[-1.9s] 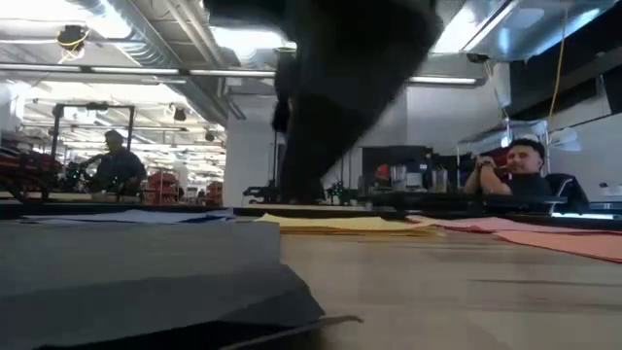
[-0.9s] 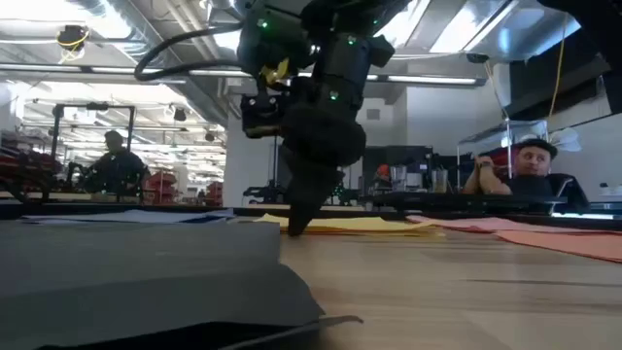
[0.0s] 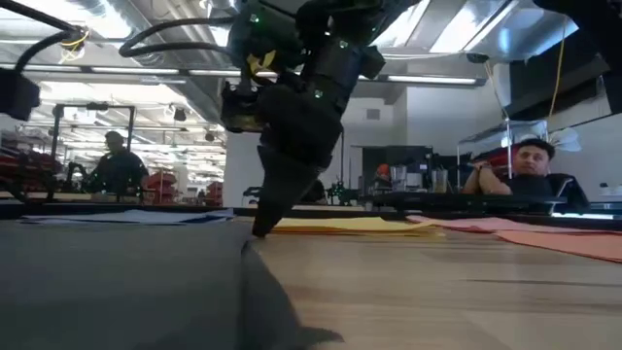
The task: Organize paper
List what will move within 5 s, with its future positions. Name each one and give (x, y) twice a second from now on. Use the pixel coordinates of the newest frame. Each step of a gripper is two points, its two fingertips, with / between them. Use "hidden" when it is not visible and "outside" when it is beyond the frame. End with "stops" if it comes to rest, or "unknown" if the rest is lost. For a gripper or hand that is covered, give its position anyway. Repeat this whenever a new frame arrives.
dark gray paper stack: (126, 274) (113, 270) (103, 262) (102, 262) (101, 261) (107, 262) (126, 271) (141, 278) stops
right gripper: (259, 237)/(258, 234) (260, 242)/(259, 238) (259, 242)/(259, 238) (259, 242)/(259, 238) (260, 242)/(259, 238) (269, 242)/(267, 238) (287, 240)/(285, 237) (307, 234)/(305, 231) (394, 222)/(383, 219) (417, 233)/(406, 228) (415, 278)/(405, 273)

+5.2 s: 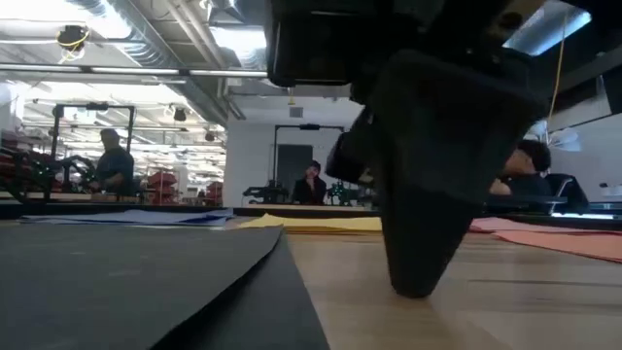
dark gray paper stack: (141, 278) (142, 278) (142, 278) (134, 278) (126, 278) (116, 277) (100, 272) (87, 268) (87, 268) (68, 259) (53, 251)
right gripper: (414, 297)/(404, 291) (386, 302)/(378, 296) (411, 319)/(398, 309) (367, 317)/(361, 310) (324, 315)/(324, 311) (281, 312)/(286, 309) (240, 302)/(246, 301) (216, 272)/(221, 269) (308, 244)/(303, 238) (359, 256)/(350, 250) (361, 256)/(351, 250)

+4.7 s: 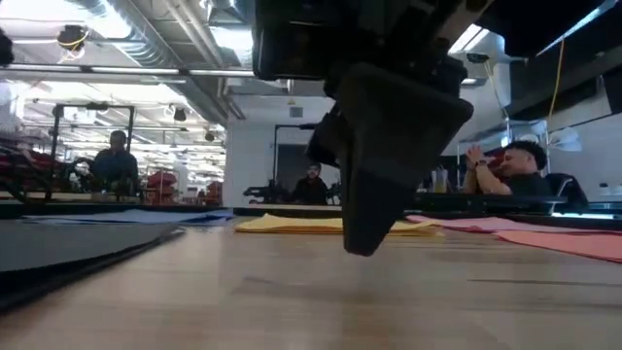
dark gray paper stack: (54, 253) (52, 250) (51, 247) (49, 244) (47, 242) stops
left gripper: outside outside outside outside outside outside (35, 84)/(43, 74) (42, 119)/(75, 80) (49, 202)/(64, 195) (53, 217)/(63, 215) (51, 215)/(61, 213)
right gripper: (362, 256)/(352, 250) (361, 256)/(351, 250) (360, 256)/(351, 251) (360, 257)/(350, 251) (360, 256)/(350, 251) (361, 256)/(351, 252) (386, 227)/(376, 222) (377, 176)/(370, 171) (355, 168)/(349, 162) stops

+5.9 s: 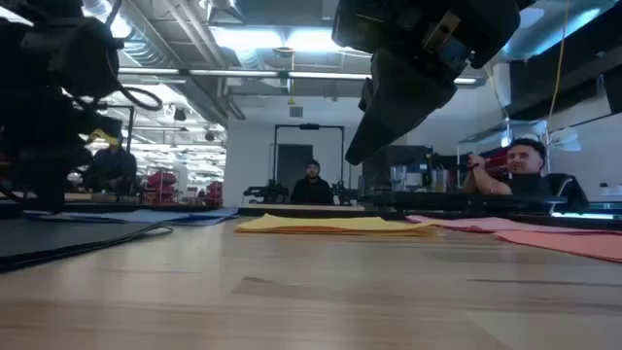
left gripper: (48, 213)/(56, 211) (145, 192)/(152, 189) (213, 198)/(219, 196) (201, 214)/(207, 212) (199, 215)/(206, 213) (211, 223)/(217, 220) (193, 227)/(199, 224) (184, 227)/(190, 225) (210, 221)/(216, 218) (219, 223)/(225, 220) (202, 227)/(208, 225)

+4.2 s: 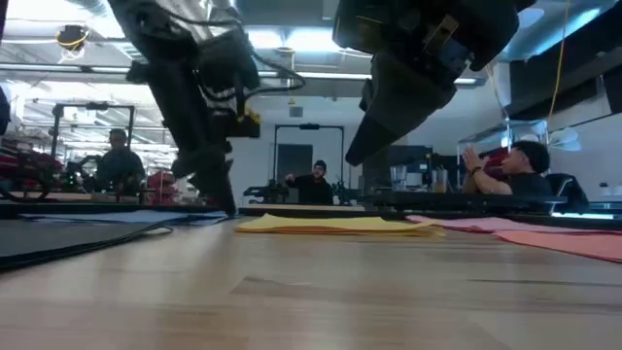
left gripper: (229, 217)/(235, 214) (213, 227)/(219, 225) (195, 227)/(201, 225) (189, 226)/(195, 224) (195, 219)/(201, 217) (201, 219)/(206, 217) (199, 225)/(204, 223) (200, 225)/(206, 223) (204, 213)/(210, 211) (214, 150)/(220, 145) (201, 107)/(210, 101)
right gripper: (354, 166)/(349, 160) (355, 167)/(350, 161) (355, 167)/(350, 161) (355, 167)/(350, 161) (355, 167)/(350, 161) (355, 167)/(350, 162) (357, 168)/(352, 162) (358, 168)/(353, 162) (359, 169)/(354, 163) (364, 169)/(359, 163) (371, 161)/(365, 155)

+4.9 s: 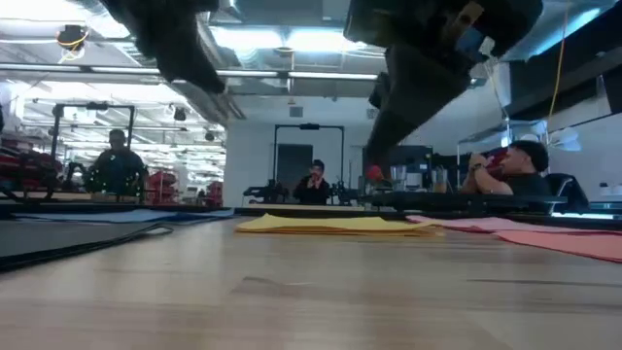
blue paper stack: (133, 217) (133, 217) (134, 217) (140, 217) (147, 218) (147, 218) (147, 218) (150, 218) stops
left gripper: (215, 94)/(224, 88) (146, 156)/(154, 153) (99, 208)/(107, 207) (119, 217)/(126, 215) (137, 224)/(144, 222) (106, 203)/(115, 201) (52, 223)/(61, 221) (57, 223)/(66, 221) (64, 223)/(72, 221) (98, 215)/(106, 213) (132, 208)/(140, 206)
right gripper: (372, 162)/(366, 157) (367, 154)/(361, 148) (363, 147)/(357, 141) stops

